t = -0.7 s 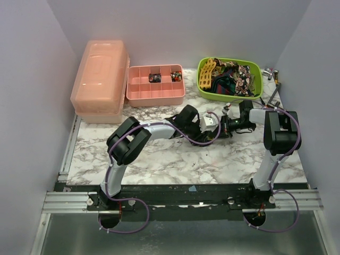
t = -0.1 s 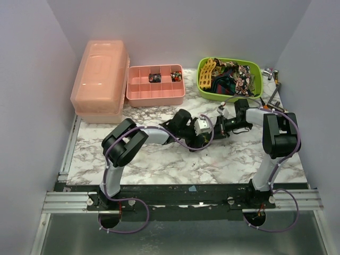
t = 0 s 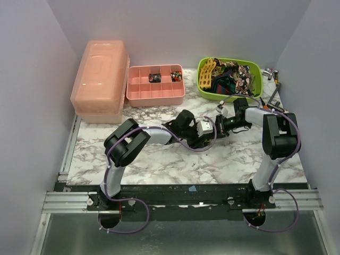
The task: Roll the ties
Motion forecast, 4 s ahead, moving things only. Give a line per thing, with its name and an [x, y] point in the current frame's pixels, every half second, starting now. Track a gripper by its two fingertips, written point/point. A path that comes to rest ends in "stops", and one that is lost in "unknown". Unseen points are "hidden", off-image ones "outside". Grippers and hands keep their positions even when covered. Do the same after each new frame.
dark green patterned rolled tie: [207, 138] [206, 113] [194, 89] [181, 83] hidden hidden hidden hidden [179, 90]
robot's left gripper: [202, 138]/[204, 146] [185, 126]/[191, 142] [153, 117]/[163, 129] [139, 131]/[151, 140] [135, 131]/[148, 141] [133, 132]/[147, 143] [134, 133]/[147, 143] [132, 130]/[146, 139] [125, 99]/[141, 105]
robot's right gripper: [207, 138]/[207, 138] [211, 118]/[211, 118] [203, 80]/[203, 80] [184, 77]/[184, 77] [182, 87]/[182, 87] [181, 89]/[181, 89] [180, 93]/[180, 89] [180, 90]/[179, 76] [187, 70]/[196, 50]

